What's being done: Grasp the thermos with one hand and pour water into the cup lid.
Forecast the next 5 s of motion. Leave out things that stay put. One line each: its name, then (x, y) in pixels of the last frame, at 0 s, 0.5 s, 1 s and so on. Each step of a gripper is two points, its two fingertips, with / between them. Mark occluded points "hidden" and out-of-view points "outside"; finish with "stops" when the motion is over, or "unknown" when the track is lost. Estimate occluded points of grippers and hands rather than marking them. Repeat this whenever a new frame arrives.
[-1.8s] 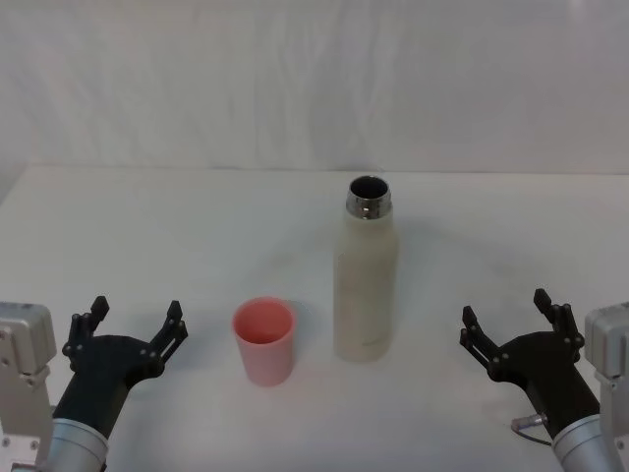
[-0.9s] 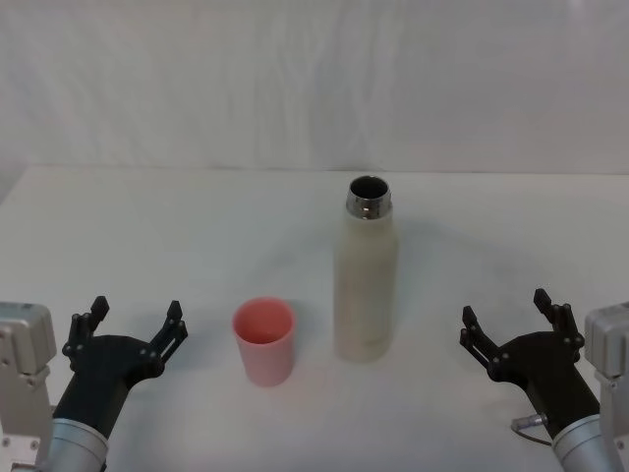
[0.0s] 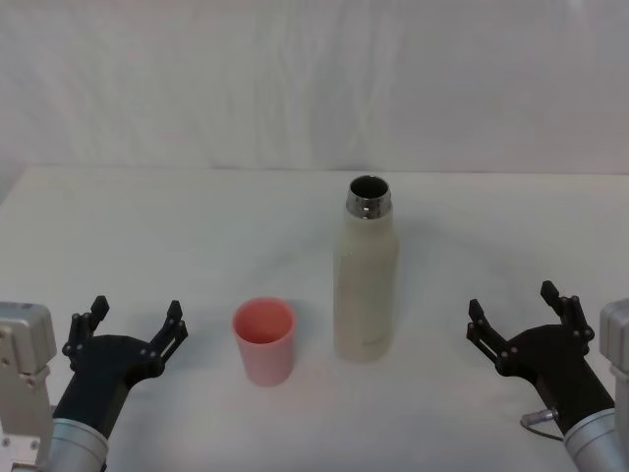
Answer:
robot's right gripper: (476, 304)/(545, 289) (440, 308)/(505, 282) (409, 326)/(467, 295) (380, 328)/(436, 298) (368, 318)/(423, 290) (357, 303)/(411, 277) (351, 293)/(405, 268) (345, 287)/(399, 263) (339, 281)/(393, 257) (337, 279)/(390, 256) (333, 276)/(386, 254)

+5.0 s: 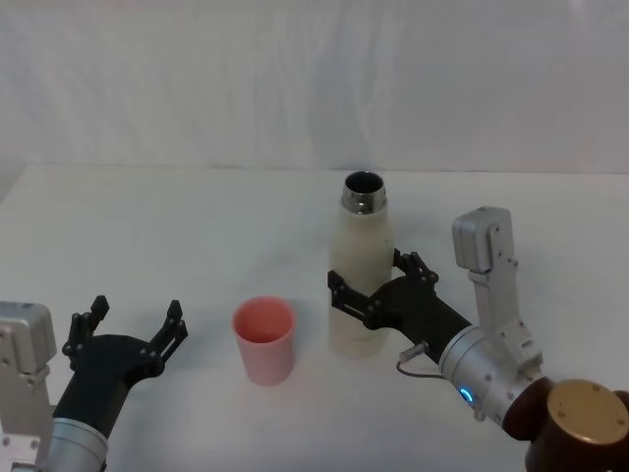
cream thermos with steel neck: (361, 267) (360, 268) (360, 268) (360, 268) (364, 268) (372, 269) (377, 272) (382, 274) (377, 278) (369, 280) (368, 278)
robot's right gripper: (333, 276)/(386, 254) (328, 274)/(382, 252) (326, 273)/(380, 252) (328, 273)/(379, 252) (328, 274)/(379, 253) (348, 272)/(401, 248) (361, 270)/(414, 236) (358, 290)/(404, 242) (349, 303)/(388, 249) (343, 302)/(375, 246) (345, 302)/(372, 246)

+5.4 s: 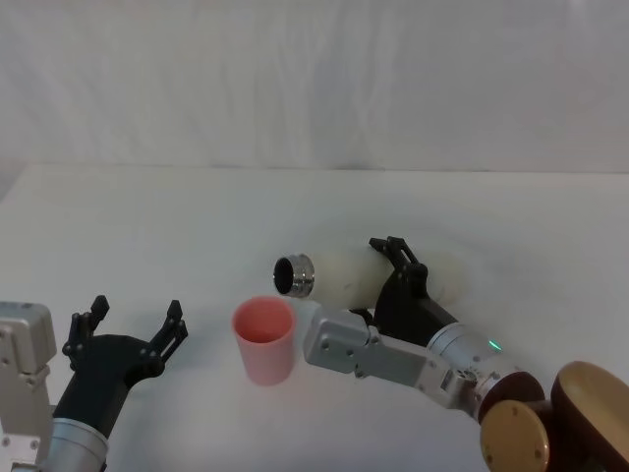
cream thermos with steel neck: (371, 278) (371, 278) (372, 275) (372, 275) (370, 273) (371, 270) (375, 269) (376, 267) (375, 264) stops
robot's right gripper: (350, 303)/(375, 247) (350, 304)/(371, 248) (351, 302)/(368, 246) (353, 303)/(369, 246) (352, 300)/(365, 244) (354, 298)/(365, 242) (358, 297)/(367, 241) (359, 295)/(367, 240) (358, 293)/(365, 237) stops

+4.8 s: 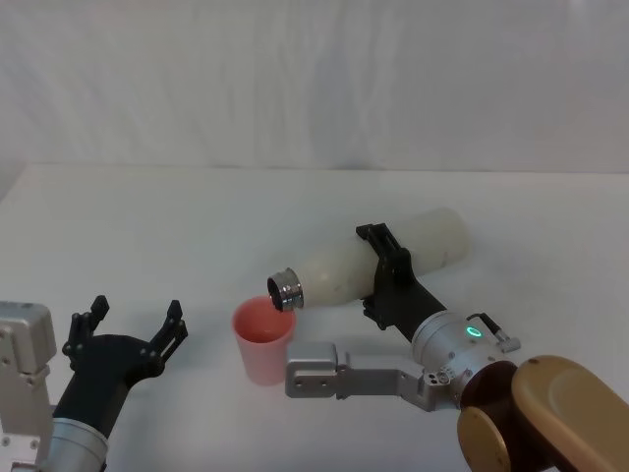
cream thermos with steel neck: (374, 261) (374, 260) (372, 259) (371, 259) (370, 258) (370, 258) (370, 258) (373, 257) (388, 256) (410, 251) (412, 243)
robot's right gripper: (357, 289)/(363, 234) (358, 288)/(363, 233) (357, 288)/(362, 233) (356, 288)/(360, 233) (355, 287)/(359, 232) (355, 288)/(359, 233) (356, 289)/(359, 234) (355, 286)/(362, 230) (370, 281)/(396, 223) (384, 272)/(430, 221) (379, 257)/(433, 218)

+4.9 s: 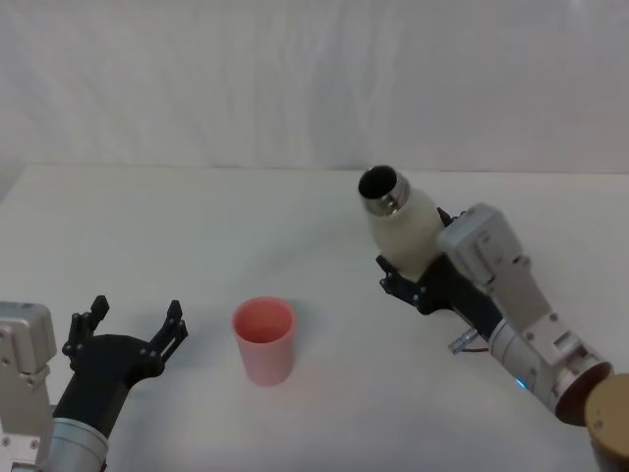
cream thermos with steel neck: (417, 243) (393, 242) (372, 252) (366, 257) (359, 262) (355, 266) (355, 268) stops
robot's right gripper: (382, 259)/(436, 218) (357, 260)/(411, 226) (338, 260)/(391, 235) (324, 265)/(375, 241) (323, 271)/(374, 247) (324, 274)/(375, 251) (324, 277)/(375, 253) stops

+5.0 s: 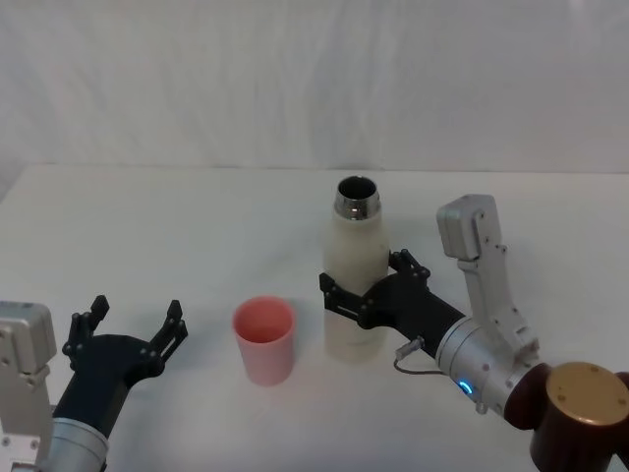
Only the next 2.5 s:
robot's right gripper: (324, 280)/(377, 255) (331, 287)/(384, 260) (352, 294)/(406, 267) (387, 310)/(444, 282) (408, 319)/(465, 295) (407, 319)/(465, 294)

